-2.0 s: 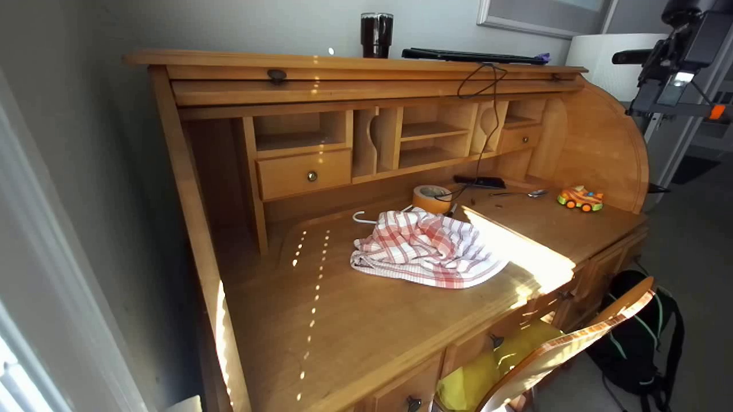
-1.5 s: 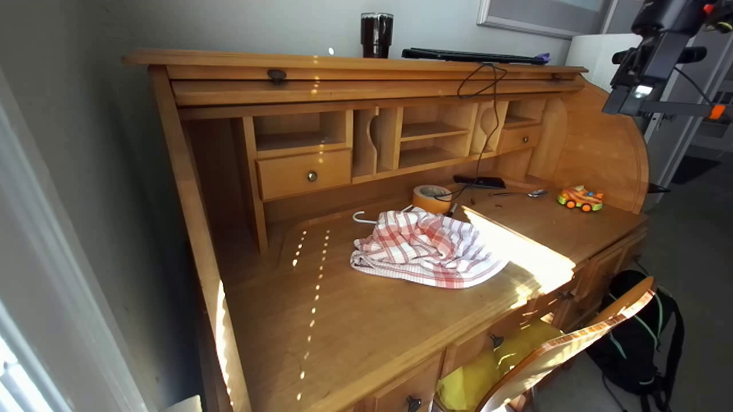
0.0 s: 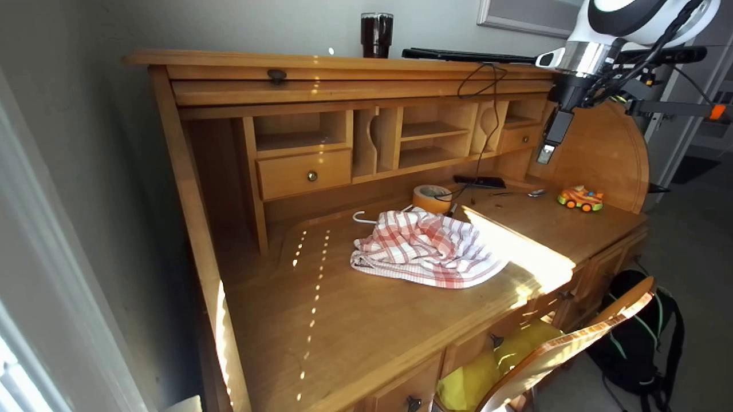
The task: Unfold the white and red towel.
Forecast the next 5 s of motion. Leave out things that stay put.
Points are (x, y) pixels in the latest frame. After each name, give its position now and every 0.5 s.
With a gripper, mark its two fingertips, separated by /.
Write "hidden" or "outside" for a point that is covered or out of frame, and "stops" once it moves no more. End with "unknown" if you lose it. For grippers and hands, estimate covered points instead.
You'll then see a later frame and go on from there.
white and red towel: (431, 250) (431, 250) (431, 250) (431, 250) (431, 250) (431, 250) (431, 250) (431, 250) (436, 246) (448, 239) (460, 231)
gripper: (541, 156)/(542, 164) (517, 192)/(522, 202) (496, 203)/(500, 214) (503, 215)/(506, 225) (500, 231)/(503, 237) (498, 234)/(499, 238) (498, 225)/(500, 231) (498, 235)/(499, 240) (501, 242)/(501, 243) (502, 220)/(502, 221) (517, 184)/(517, 185)

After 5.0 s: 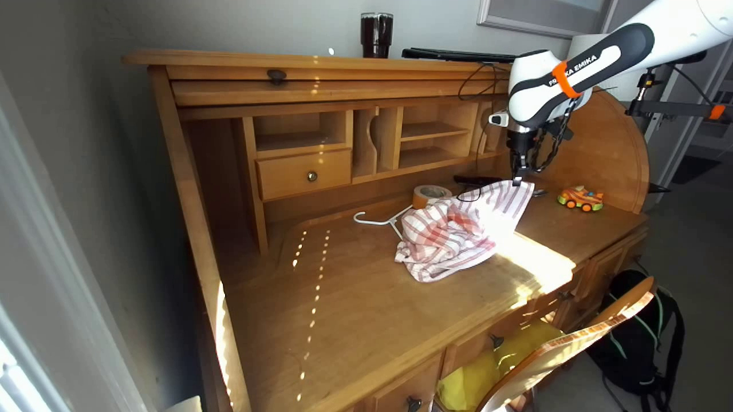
white and red towel: (460, 231) (478, 228) stops
gripper: (517, 184)/(517, 185) (518, 170)/(519, 172) (506, 148)/(509, 164) (499, 174)/(508, 197) (518, 186)/(524, 208) (512, 200)/(514, 221) (489, 200)/(498, 229) (486, 198)/(501, 230) (473, 220)/(494, 253) stops

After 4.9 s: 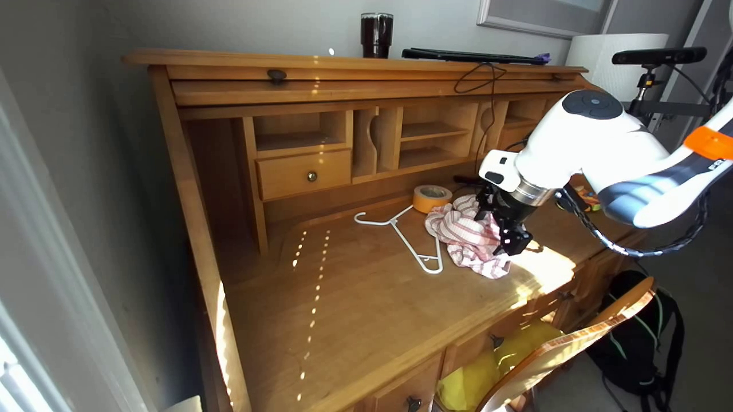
white and red towel: (478, 232) (478, 234) (478, 235) (478, 235) (478, 236) (477, 237) (475, 244) (469, 247) (461, 244) (453, 241) (449, 251)
gripper: (477, 220)/(495, 252) (466, 225)/(489, 256) (463, 235)/(480, 255) (455, 242)/(472, 262) (456, 253)/(470, 267) (458, 264)/(460, 265) (431, 260)/(433, 261) (413, 234)/(415, 237) (400, 185)/(400, 188) (383, 162)/(383, 164) (372, 205)/(372, 208)

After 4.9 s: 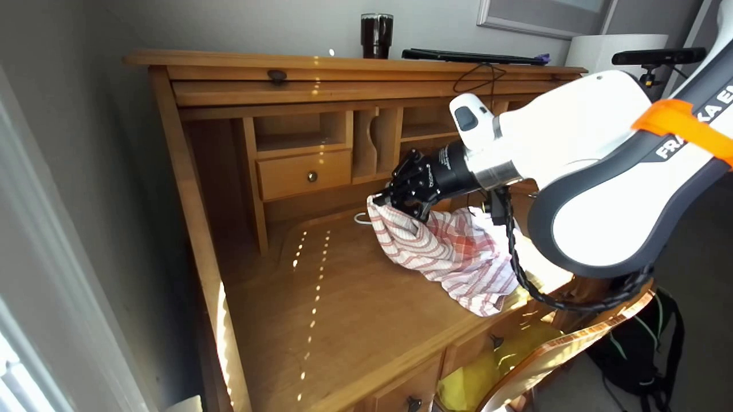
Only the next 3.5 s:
white and red towel: (450, 251) (445, 256) (439, 262) (434, 267) stops
gripper: (375, 198)/(375, 201) (356, 214)/(356, 216) (338, 191)/(337, 193) (336, 192)/(331, 207) (400, 182)/(392, 223) (473, 182)/(478, 228) (512, 202)/(524, 244) unknown

